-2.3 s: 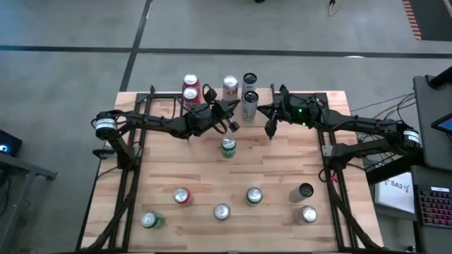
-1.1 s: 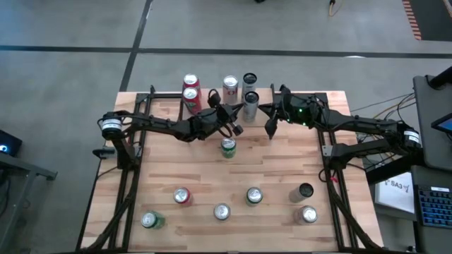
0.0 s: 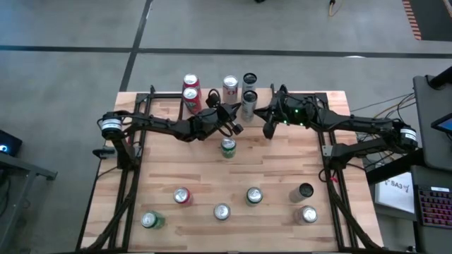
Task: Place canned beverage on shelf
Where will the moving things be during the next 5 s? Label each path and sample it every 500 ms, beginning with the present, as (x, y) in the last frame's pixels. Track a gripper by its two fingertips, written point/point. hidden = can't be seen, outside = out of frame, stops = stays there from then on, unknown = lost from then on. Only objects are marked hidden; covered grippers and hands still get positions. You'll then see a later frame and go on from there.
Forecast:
robot's left gripper: (241, 103)/(241, 103) (242, 105)/(242, 105) (240, 107)/(240, 107) (236, 107)/(236, 107) (220, 107)/(220, 107) (209, 107)/(209, 107) stops
robot's right gripper: (253, 111)/(253, 111) (254, 107)/(254, 107) (261, 105)/(261, 105) (255, 113)/(255, 113) (251, 113)/(251, 113) (252, 109)/(252, 109) stops

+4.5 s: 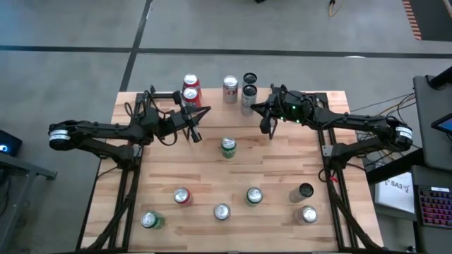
robot's left gripper: (210, 107)/(210, 107) (210, 107)/(210, 107) (210, 107)/(210, 107) (210, 107)/(210, 107) (210, 107)/(210, 107) (210, 107)/(210, 107) (210, 108)/(210, 108) (218, 131)/(218, 131) (219, 139)/(219, 139) (215, 131)/(215, 131) (213, 130)/(213, 130)
robot's right gripper: (250, 106)/(250, 106) (250, 106)/(251, 106) (252, 103)/(252, 103) (251, 103)/(251, 103) (247, 106)/(247, 106) (245, 101)/(245, 101) (249, 113)/(249, 113) (258, 137)/(258, 137) (264, 140)/(264, 139) (264, 145)/(264, 145) (242, 148)/(242, 148)

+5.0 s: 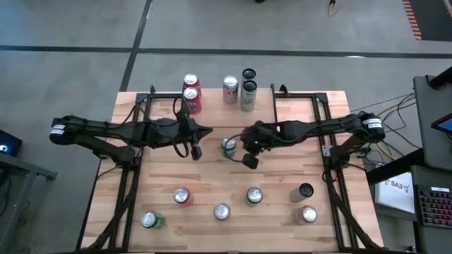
green soda can: (228, 147) (228, 147) (228, 147) (228, 147) (228, 147) (228, 147) (227, 148) (227, 152) (224, 149) (215, 128) (215, 121)
robot's left gripper: (213, 130)/(213, 130) (212, 130)/(212, 130) (212, 130)/(212, 130) (212, 130)/(212, 130) (212, 130)/(212, 130) (212, 131)/(212, 131) (212, 131)/(212, 131) (209, 127)/(209, 127) (185, 117)/(185, 117) (176, 114)/(176, 114) (177, 114)/(177, 114)
robot's right gripper: (242, 148)/(242, 148) (229, 147)/(229, 147) (229, 147)/(229, 147) (227, 153)/(229, 143) (229, 153)/(233, 138) (225, 148)/(231, 134) (220, 151)/(226, 138) (221, 152)/(225, 141) (218, 148)/(223, 136) (209, 126)/(216, 115) (210, 114)/(218, 103)

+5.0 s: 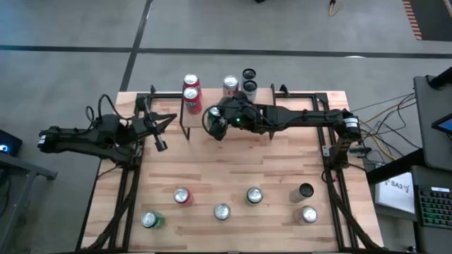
green soda can: (215, 121) (217, 119) (218, 117) (219, 115) (220, 114) (220, 113) (220, 113) (220, 113) (220, 113) (218, 111) (217, 109)
robot's right gripper: (210, 114)/(218, 103) (213, 110)/(222, 101) (213, 110)/(223, 101) (212, 110)/(223, 99) (211, 107)/(221, 96) (211, 111)/(220, 99) (229, 127)/(230, 124) (227, 115)/(227, 115) (226, 112)/(226, 112) (222, 111)/(222, 111) (222, 112)/(222, 112)

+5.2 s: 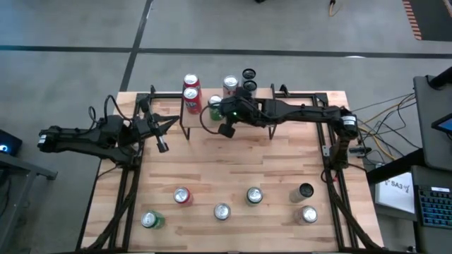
robot's left gripper: (179, 116)/(179, 116) (179, 117)/(179, 117) (186, 118)/(186, 118) (208, 127)/(208, 127) (218, 121)/(218, 121) (220, 121)/(220, 121) (217, 123)/(217, 123) (216, 120)/(216, 120) (219, 114)/(219, 114) (215, 108)/(215, 108) (218, 113)/(218, 113)
robot's right gripper: (222, 109)/(222, 109) (221, 111)/(221, 111) (226, 117)/(226, 117) (239, 121)/(239, 121) (247, 120)/(247, 120) (248, 118)/(248, 118) (251, 108)/(251, 108) (257, 111)/(257, 111) (260, 116)/(260, 116) stops

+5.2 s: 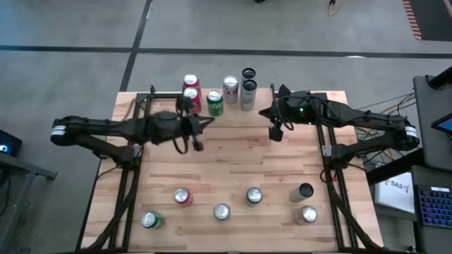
green soda can: (215, 104) (215, 104) (214, 102) (214, 101) (213, 100) (212, 99) (212, 98) (212, 97) (213, 95) (213, 94) (212, 90)
robot's left gripper: (214, 116)/(214, 116) (211, 91)/(211, 91) (214, 94)/(214, 94) (216, 96)/(216, 96) (212, 92)/(212, 92) (212, 95)/(212, 95) (213, 104)/(213, 104) (213, 100)/(213, 100) (213, 93)/(213, 93) stops

